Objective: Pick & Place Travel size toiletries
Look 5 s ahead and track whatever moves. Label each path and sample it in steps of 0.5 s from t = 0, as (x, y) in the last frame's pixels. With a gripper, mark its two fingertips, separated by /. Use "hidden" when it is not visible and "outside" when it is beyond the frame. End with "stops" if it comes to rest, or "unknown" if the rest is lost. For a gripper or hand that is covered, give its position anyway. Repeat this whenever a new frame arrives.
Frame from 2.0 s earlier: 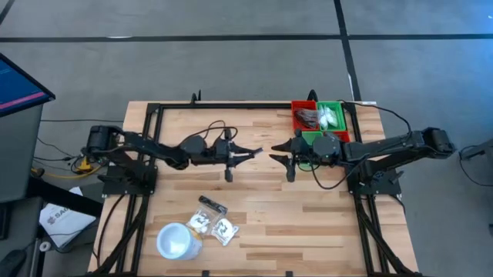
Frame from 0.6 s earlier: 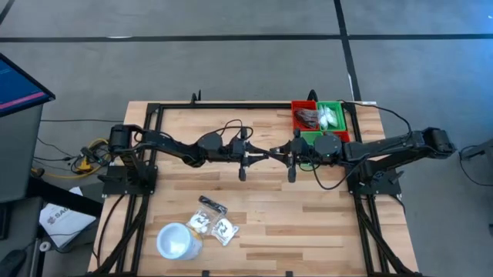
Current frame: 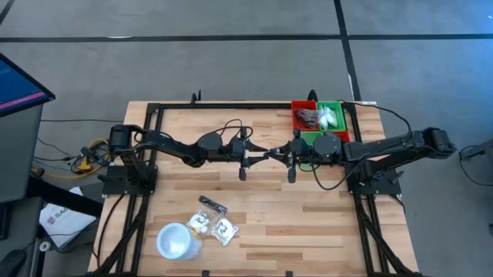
small dark tube: (270, 153) (273, 152) (290, 143) hidden hidden hidden hidden hidden hidden hidden (305, 144)
robot's left gripper: (268, 150)/(269, 156) (262, 155)/(262, 163) (244, 163)/(243, 169) (240, 166)/(239, 171) (238, 172)/(238, 178) (238, 177)/(237, 183) (237, 178)/(236, 184) (230, 193)/(228, 198) (218, 204)/(216, 209) (211, 204)/(209, 208) (210, 199)/(209, 204)
robot's right gripper: (269, 154)/(269, 152) (272, 152)/(272, 150) (285, 143)/(286, 142) (298, 147)/(300, 146) (309, 149)/(310, 148) (309, 153)/(312, 151) (308, 152)/(314, 148) (300, 154)/(306, 148) (288, 158)/(292, 151) (282, 164)/(285, 158) (271, 169)/(273, 163)

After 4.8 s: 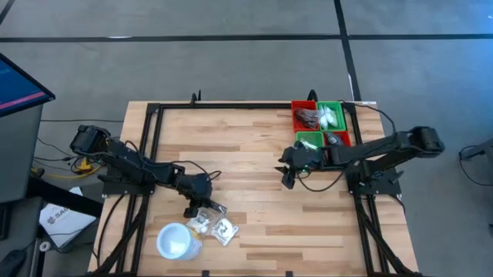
long black wrapped packet: (213, 205) (222, 195) (226, 187) (229, 183) (230, 181) (231, 182) (233, 185) (234, 184) (241, 177) (248, 171) (255, 155)
robot's left gripper: (209, 202)/(208, 207) (218, 192)/(217, 197) (223, 185)/(223, 189) (224, 181)/(224, 183) (226, 183)/(226, 183) (227, 184)/(227, 184) (230, 186)/(230, 186) (231, 187)/(231, 187) (232, 181)/(232, 181) stops
robot's right gripper: (276, 168)/(278, 161) (264, 174)/(266, 167) (259, 178)/(260, 171) (256, 180)/(257, 173) (248, 185)/(249, 178) (240, 188)/(240, 181) (241, 187)/(241, 183) (241, 185)/(241, 185) (244, 184)/(244, 184) (250, 173)/(250, 173) (260, 155)/(260, 155)

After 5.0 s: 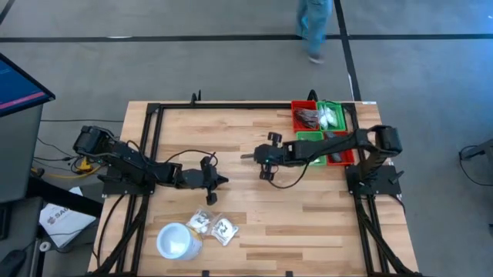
long black wrapped packet: (255, 155) (274, 132) (292, 121) hidden hidden hidden hidden (306, 115) stops
robot's left gripper: (228, 180)/(228, 180) (228, 180)/(228, 180) (228, 183)/(228, 183) (228, 183)/(228, 183) (228, 183)/(228, 183) (228, 189)/(228, 190) (223, 202)/(222, 207) (219, 207)/(218, 214) (218, 212)/(218, 218) stops
robot's right gripper: (260, 155)/(260, 155) (279, 131)/(279, 131) (299, 118)/(299, 118) (310, 114)/(310, 114) (313, 115)/(314, 114) (308, 122)/(313, 115) (298, 131)/(303, 123) (293, 133)/(298, 125) stops

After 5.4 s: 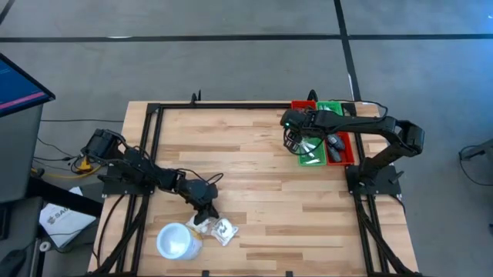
white packet with black markings: (224, 231) (230, 221) (235, 205) (241, 189) (246, 176) (248, 177) (250, 178) (252, 173) (255, 164) (279, 143) (303, 121)
robot's left gripper: (218, 217)/(218, 217) (223, 209)/(223, 209) (229, 192)/(229, 192) (237, 180)/(237, 180) (242, 177)/(242, 177) (248, 176)/(248, 176) (247, 176)/(247, 176) (246, 168)/(247, 171) (237, 162)/(237, 168) stops
robot's right gripper: (293, 132)/(297, 125) (276, 149)/(278, 143) (270, 162)/(271, 156) (261, 173)/(261, 167) (252, 176)/(252, 170) (250, 180)/(249, 174) (249, 176)/(249, 175) (249, 175)/(249, 175) (256, 161)/(256, 161) (274, 141)/(274, 141) (306, 118)/(306, 118)

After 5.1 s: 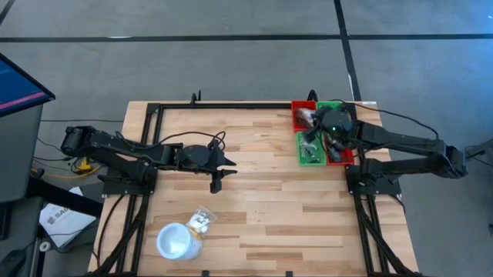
white packet with black markings: (307, 117) (323, 119) (326, 120) (325, 121) (326, 121) (327, 120) (328, 118) (330, 115) stops
robot's left gripper: (236, 165)/(237, 171) (236, 165)/(237, 171) (236, 166)/(236, 171) (236, 166)/(237, 171) (236, 165)/(237, 171) (236, 166)/(237, 171) (236, 166)/(237, 172) (230, 185)/(229, 190) (214, 203)/(213, 208) (212, 213)/(211, 218) (214, 218)/(213, 222)
robot's right gripper: (310, 115)/(310, 115) (332, 104)/(332, 104) (337, 103)/(337, 103) (334, 104)/(334, 104) (330, 108)/(330, 108) (327, 107)/(331, 105) (318, 106)/(326, 102) (299, 116)/(305, 112) (293, 124)/(299, 118) stops

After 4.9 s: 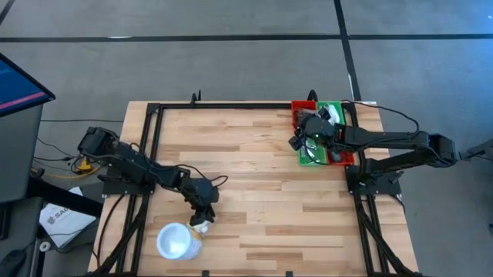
clear bag of cotton balls: (201, 221) (201, 221) (201, 221) (201, 222) (201, 222) (209, 219) (221, 211) (237, 191) (249, 170) (256, 156) (258, 153)
robot's left gripper: (214, 218)/(213, 222) (215, 217)/(214, 222) (216, 214)/(214, 223) (215, 215)/(214, 224) (214, 219)/(214, 220) (217, 219)/(217, 219) (231, 206)/(231, 206) (247, 185)/(247, 185) (257, 160)/(257, 160) (263, 145)/(263, 145) (264, 143)/(264, 143)
robot's right gripper: (293, 124)/(299, 118) (293, 124)/(299, 118) (293, 124)/(299, 118) (293, 124)/(299, 118) (293, 124)/(299, 118) (293, 124)/(299, 119) (292, 126)/(297, 120) (281, 132)/(286, 126) (275, 145)/(278, 138) (271, 152)/(273, 145) (259, 154)/(261, 146)

